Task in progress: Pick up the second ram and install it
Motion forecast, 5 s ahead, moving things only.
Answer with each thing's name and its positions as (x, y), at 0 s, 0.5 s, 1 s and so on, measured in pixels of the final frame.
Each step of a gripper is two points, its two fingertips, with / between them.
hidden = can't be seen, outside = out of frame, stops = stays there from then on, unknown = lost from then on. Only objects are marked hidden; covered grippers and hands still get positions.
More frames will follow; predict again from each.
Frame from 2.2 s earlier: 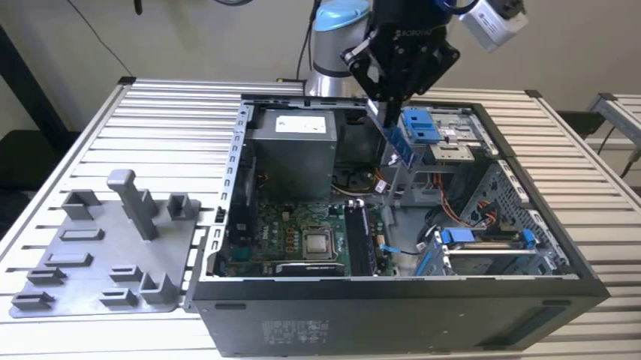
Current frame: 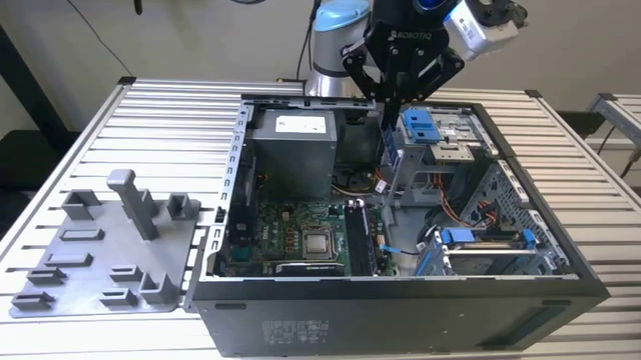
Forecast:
blue RAM stick: (389, 138) (388, 140) (388, 141) (388, 143) (388, 145) (387, 147) (387, 150) (386, 152) (386, 155) (385, 158) (385, 160)
gripper: (387, 124)/(384, 124) (387, 125)/(384, 124) (387, 125)/(384, 125) (387, 126)/(384, 126) (386, 129)/(383, 129) (386, 131)/(383, 131) (385, 134)/(382, 134) (385, 136)/(382, 136) (384, 139)/(381, 139) (383, 141)/(380, 141) (383, 144)/(380, 143)

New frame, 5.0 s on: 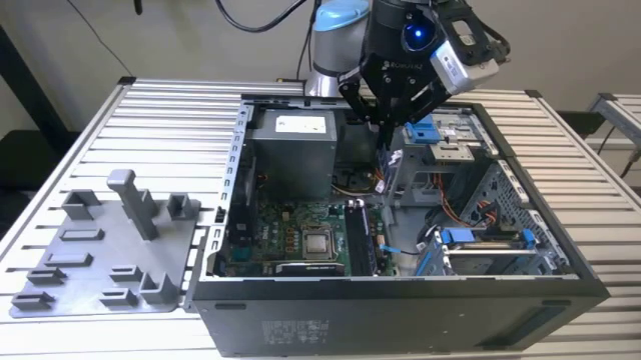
blue RAM stick: (385, 160) (385, 161) (384, 161) (384, 163) (384, 166) (383, 167) (383, 168) (383, 170) (383, 171) (382, 174) (381, 178)
gripper: (383, 144)/(380, 143) (382, 145)/(379, 145) (382, 145)/(379, 145) (382, 147)/(379, 147) (381, 149)/(379, 149) (381, 149)/(378, 149) (381, 150)/(378, 150) (381, 151)/(378, 151) (380, 152)/(378, 152) (380, 155)/(377, 155) (379, 158)/(376, 158)

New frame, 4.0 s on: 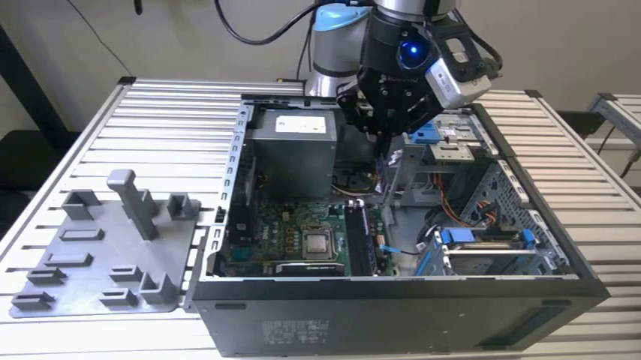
blue RAM stick: (383, 171) (382, 174) (381, 178) (380, 182) (380, 185) (379, 188) (378, 190) (377, 194) (376, 199) (374, 203) (372, 207)
gripper: (380, 152)/(378, 152) (380, 155)/(377, 155) (379, 158)/(376, 158) (378, 162)/(375, 162) (377, 165)/(375, 165) (377, 166)/(375, 166) (377, 169)/(374, 169) (375, 174)/(372, 174) (374, 180)/(371, 180) (373, 186)/(370, 186) (371, 189)/(368, 189)

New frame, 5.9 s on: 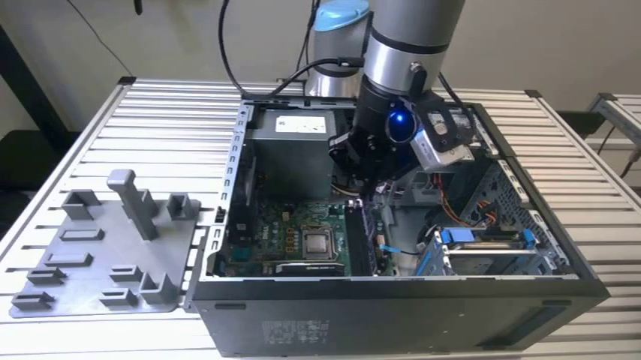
blue RAM stick: (370, 212) (368, 216) (366, 220) (365, 224) (364, 227) (363, 230) (361, 233) (361, 235) stops
gripper: (367, 194)/(365, 194) (366, 197)/(364, 197) (365, 201)/(362, 201) (364, 205)/(361, 205) (363, 208)/(360, 208) (362, 211)/(359, 211) (361, 214)/(359, 214) (361, 216)/(358, 216) stops

